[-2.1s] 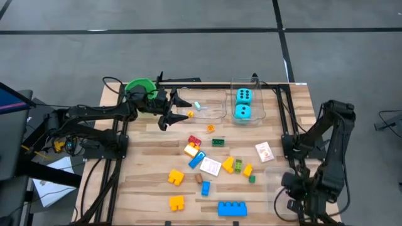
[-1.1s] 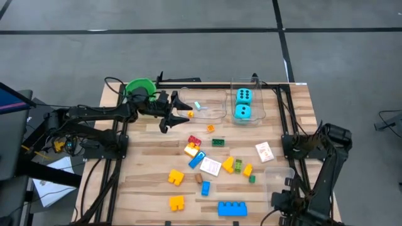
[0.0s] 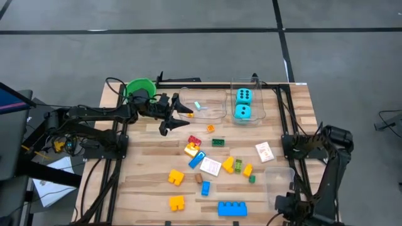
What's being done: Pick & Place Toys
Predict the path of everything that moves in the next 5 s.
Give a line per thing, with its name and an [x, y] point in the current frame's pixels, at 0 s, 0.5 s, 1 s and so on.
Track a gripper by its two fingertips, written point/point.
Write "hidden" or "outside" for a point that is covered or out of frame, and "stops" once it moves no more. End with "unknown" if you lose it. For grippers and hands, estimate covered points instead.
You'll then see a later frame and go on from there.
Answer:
robot's right gripper: [284, 208]/[285, 201] [274, 204]/[276, 193] [263, 169]/[271, 160] [261, 149]/[273, 141] [257, 149]/[269, 143] [257, 151]/[268, 147] [258, 151]/[270, 147] [259, 152]/[270, 148] [259, 153]/[270, 149] stops

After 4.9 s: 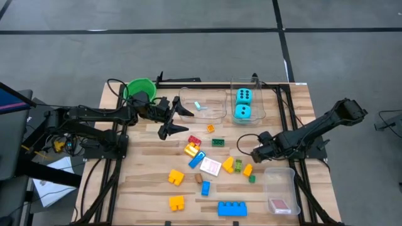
white and red card box: hidden hidden [262, 151] hidden hidden hidden [258, 150] [260, 145] [265, 151] hidden [275, 182]
robot's right gripper: [258, 154]/[268, 149] [257, 153]/[266, 149] [257, 153]/[265, 149] [256, 154]/[267, 149] [255, 156]/[268, 150] [254, 158]/[266, 152] [254, 156]/[264, 150] [254, 148]/[263, 143] [258, 156]/[267, 151] [265, 172]/[275, 169] [269, 185]/[280, 182]

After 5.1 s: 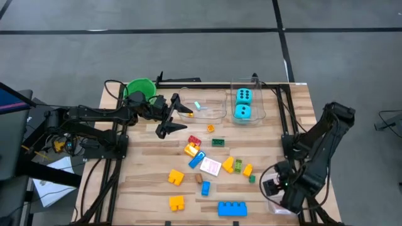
robot's left gripper: [193, 113]/[188, 127] [193, 116]/[187, 130] [193, 116]/[187, 130] [193, 116]/[187, 130] [193, 116]/[187, 130] [193, 116]/[187, 130] [194, 115]/[189, 127] [196, 119]/[192, 132] [203, 134]/[201, 150] [210, 151]/[206, 167] [216, 161]/[211, 177]
robot's right gripper: [270, 187]/[282, 184] [275, 188]/[287, 184] [274, 185]/[288, 182] [274, 185]/[287, 182] [272, 183]/[289, 179] [273, 179]/[290, 176] [266, 156]/[281, 151] [259, 137]/[273, 128] [259, 136]/[273, 127] [258, 135]/[271, 126] [256, 137]/[269, 127]

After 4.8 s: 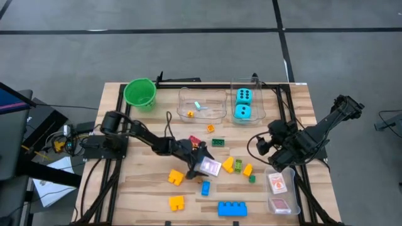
pink-backed card deck: [210, 166] [210, 166] [211, 166] [211, 166] [213, 158] [215, 152] [216, 150] [216, 149] [217, 151] [217, 152] [225, 149]
brown wooden cylinder: [199, 178] [196, 181] [194, 184] [191, 187] [191, 187] [193, 186] [195, 184] stops
robot's left gripper: [214, 160]/[208, 176] [214, 161]/[209, 176] [211, 160]/[206, 175] [210, 160]/[206, 172] [212, 155]/[209, 167] [214, 148]/[210, 159] [214, 148]/[211, 159] [215, 147]/[212, 156] [215, 149]/[211, 158] [216, 148]/[211, 157] [218, 134]/[214, 144]
robot's right gripper: [257, 136]/[270, 127] [256, 137]/[269, 128] [255, 139]/[268, 129] [255, 139]/[268, 129] [254, 139]/[267, 128] [243, 137]/[254, 123] [228, 150]/[233, 134] [222, 158]/[223, 143] [220, 157]/[221, 142] [220, 152]/[220, 149] [223, 149]/[224, 146]

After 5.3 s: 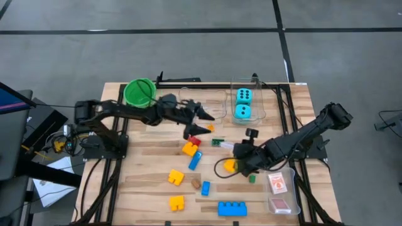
pink-backed card deck: [231, 146] [258, 159] [274, 169] hidden hidden hidden hidden hidden hidden hidden hidden
robot's left gripper: [215, 121]/[211, 132] [201, 115]/[195, 130] [204, 122]/[198, 135] [204, 122]/[198, 136] [204, 122]/[198, 136] [204, 123]/[198, 136] [204, 123]/[198, 136] [204, 123]/[198, 137] [204, 122]/[198, 136] [194, 127]/[187, 140] [187, 148]/[176, 162]
robot's right gripper: [237, 148]/[237, 146] [262, 161]/[263, 159] [280, 172]/[281, 170] [289, 179]/[290, 177] [285, 182]/[287, 180] [290, 183]/[292, 179] [288, 185]/[293, 177] [278, 192]/[283, 183] [264, 171]/[270, 162] [254, 161]/[263, 146] [244, 163]/[252, 149]

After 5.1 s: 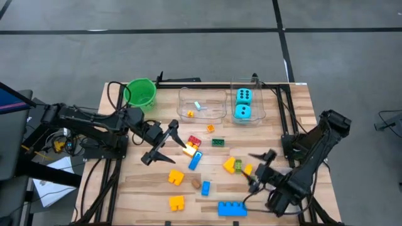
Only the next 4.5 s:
small blue block: [205, 188] [205, 188] [205, 188] [205, 188] [205, 188] [204, 188] [203, 179] [202, 146] [204, 117] [207, 97]
robot's left gripper: [187, 148]/[176, 162] [183, 166]/[170, 179] [178, 177]/[165, 192] [177, 178]/[165, 193] [177, 178]/[165, 193] [177, 178]/[165, 193] [177, 178]/[165, 193] [177, 178]/[165, 193] [178, 176]/[168, 191] [175, 180]/[166, 196]
robot's right gripper: [240, 169]/[248, 154] [220, 187]/[224, 172] [207, 197]/[209, 182] [203, 196]/[204, 181] [204, 193]/[205, 183] [203, 191]/[204, 186] [200, 184]/[201, 179] [201, 146]/[203, 142] [201, 107]/[204, 104] [207, 95]/[211, 93]

